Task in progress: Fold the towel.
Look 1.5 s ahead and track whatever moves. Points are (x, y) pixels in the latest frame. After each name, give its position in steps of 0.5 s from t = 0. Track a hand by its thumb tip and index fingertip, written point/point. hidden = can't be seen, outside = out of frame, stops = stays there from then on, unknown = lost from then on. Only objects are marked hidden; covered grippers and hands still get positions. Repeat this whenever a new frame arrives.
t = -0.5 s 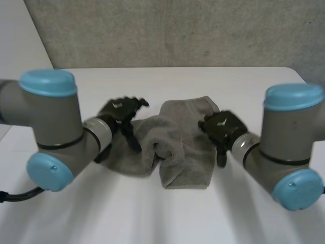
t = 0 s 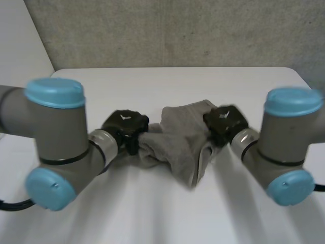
gray towel: (169, 143) (177, 167) (176, 171) (175, 170)
left hand: (134, 153)/(146, 130) (139, 192)/(154, 148) (139, 194)/(156, 155) (148, 193)/(165, 160)
right hand: (214, 143)/(208, 129) (227, 141)/(214, 105) (233, 167)/(214, 129) (230, 173)/(214, 146)

